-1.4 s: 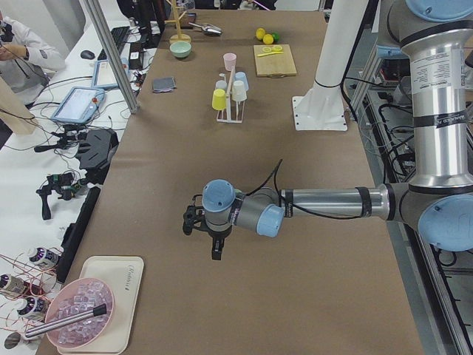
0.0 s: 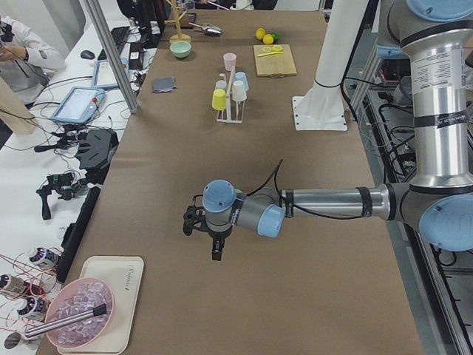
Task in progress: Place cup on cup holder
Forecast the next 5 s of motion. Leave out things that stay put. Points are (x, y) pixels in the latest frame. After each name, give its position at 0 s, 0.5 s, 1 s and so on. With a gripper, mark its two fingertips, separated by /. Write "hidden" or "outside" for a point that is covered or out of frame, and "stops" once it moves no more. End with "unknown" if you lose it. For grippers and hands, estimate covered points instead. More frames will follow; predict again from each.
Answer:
robot's left gripper: (218, 256)/(222, 231) (217, 258)/(221, 233) (218, 259)/(221, 235) (213, 258)/(217, 234) (191, 267)/(195, 244) (187, 272)/(189, 248) (182, 267)/(181, 244) (157, 252)/(158, 230) (157, 234)/(156, 213) (163, 228)/(162, 207) (175, 217)/(170, 197)
robot's right gripper: (234, 9)/(234, 3) (234, 9)/(234, 3) (234, 9)/(233, 3) (231, 9)/(230, 2) (230, 10)/(229, 4) (222, 19)/(221, 13) (207, 28)/(207, 22) (196, 37)/(196, 31) (202, 53)/(203, 47) (215, 60)/(215, 53) (219, 62)/(219, 55)

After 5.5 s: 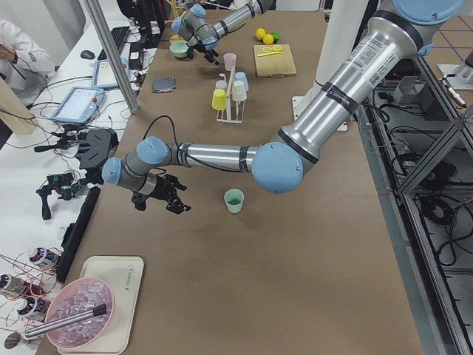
pink cup: (230, 61) (230, 61) (230, 61) (230, 61) (230, 61) (230, 60) (228, 57) (226, 54) (216, 49) (205, 42) (201, 42)
robot's left gripper: (189, 209)/(186, 190) (202, 207)/(200, 189) (204, 209)/(202, 190) (208, 208)/(205, 190) (212, 206)/(209, 188) (215, 207)/(212, 189) (220, 208)/(217, 191) (222, 208)/(219, 191) (225, 209)/(222, 192) (228, 208)/(225, 191) (230, 209)/(227, 192)
robot's right gripper: (219, 65)/(219, 58) (223, 70)/(223, 62) (226, 70)/(226, 63) (229, 69)/(229, 62) (232, 70)/(232, 62) (234, 70)/(234, 63) (236, 69)/(236, 64) (230, 64)/(231, 59) (219, 57)/(219, 52) (206, 52)/(204, 47) (201, 52)/(198, 47)

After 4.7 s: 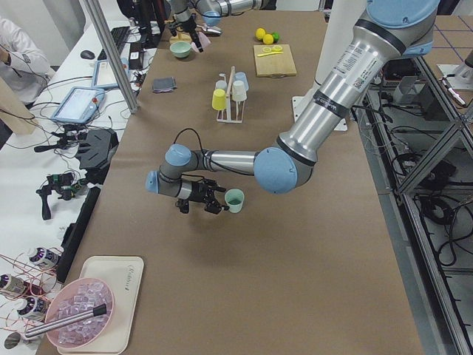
green cup: (234, 200) (235, 200) (235, 200) (235, 200) (236, 200) (233, 197) (231, 193) (223, 184) (208, 168) (193, 152) (179, 130)
pink cup: (200, 42) (201, 42) (202, 42) (202, 46) (202, 50) (207, 54) (213, 58) (217, 62) (218, 65) (219, 68) (220, 69)
robot's left gripper: (229, 208)/(226, 191) (230, 209)/(227, 192) (233, 209)/(230, 192) (238, 211)/(236, 194) (240, 211)/(238, 195) (242, 210)/(240, 197) (239, 205)/(238, 191) (226, 196)/(225, 182) (204, 181)/(206, 167) (189, 161)/(192, 148) (178, 138)/(183, 125)
robot's right gripper: (202, 52)/(200, 47) (202, 52)/(198, 47) (204, 50)/(197, 46) (202, 56)/(193, 51) (201, 57)/(193, 53) (204, 58)/(194, 55) (214, 59)/(204, 58) (219, 65)/(209, 64) (220, 69)/(209, 69) stops

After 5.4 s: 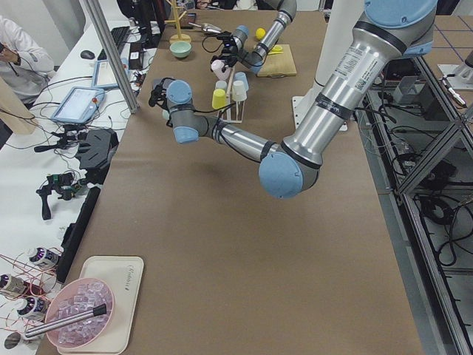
green cup: (169, 112) (177, 102) (189, 95) (201, 88) (210, 79) (217, 75) (229, 76) (233, 78) (236, 80) stops
pink cup: (220, 70) (221, 70) hidden hidden hidden (223, 79) stops
robot's left gripper: (172, 124)/(178, 112) (177, 109)/(183, 97) (179, 95)/(184, 82) (199, 95)/(204, 82) (207, 86)/(213, 73) (213, 82)/(220, 70) (227, 82)/(234, 71) (236, 84)/(243, 73) (233, 88)/(240, 77) (232, 91)/(239, 80) (232, 91)/(239, 80)
robot's right gripper: (222, 71)/(212, 71) (222, 72)/(212, 72) (225, 70)/(211, 70) (222, 66)/(208, 65) (207, 50)/(194, 49) (193, 42)/(181, 39) (186, 40)/(177, 33) (185, 36)/(178, 27) (191, 29)/(184, 20) (194, 21)/(187, 11) (194, 20)/(186, 10)

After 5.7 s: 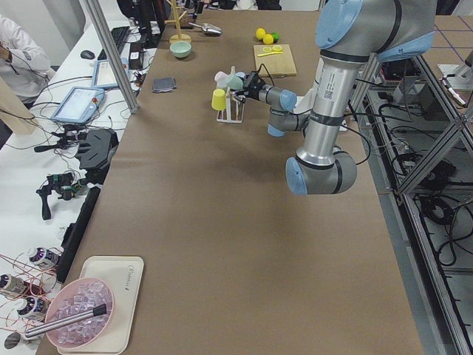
green cup: (235, 82) (232, 84) (232, 84) (233, 85) (236, 89) (238, 94) (240, 97) stops
robot's left gripper: (230, 90)/(237, 79) (228, 91)/(234, 80) (228, 92)/(234, 81) (228, 92)/(235, 81) (229, 92)/(235, 81) (229, 95)/(235, 84) (228, 97)/(235, 81) (225, 96)/(233, 80) (206, 98)/(214, 83) (182, 121)/(190, 106) (170, 159)/(177, 144)
robot's right gripper: (193, 20)/(186, 10) (196, 18)/(190, 8) (203, 17)/(197, 8) (204, 11)/(198, 2) (205, 8)/outside (219, 8)/(216, 1) (231, 9)/(230, 3) (235, 8)/(235, 2) (240, 5)/outside (242, 7)/(242, 1) (239, 9)/(240, 3)

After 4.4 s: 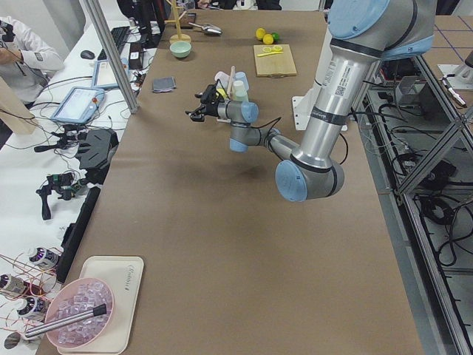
robot's left gripper: (185, 115)/(193, 100) (171, 154)/(179, 139) (165, 186)/(171, 172) (160, 208)/(166, 193) (148, 219)/(157, 204) (144, 236)/(156, 219) (146, 261)/(161, 241) (162, 294)/(178, 269) (187, 305)/(200, 276) (218, 305)/(222, 275) (223, 295)/(222, 266)

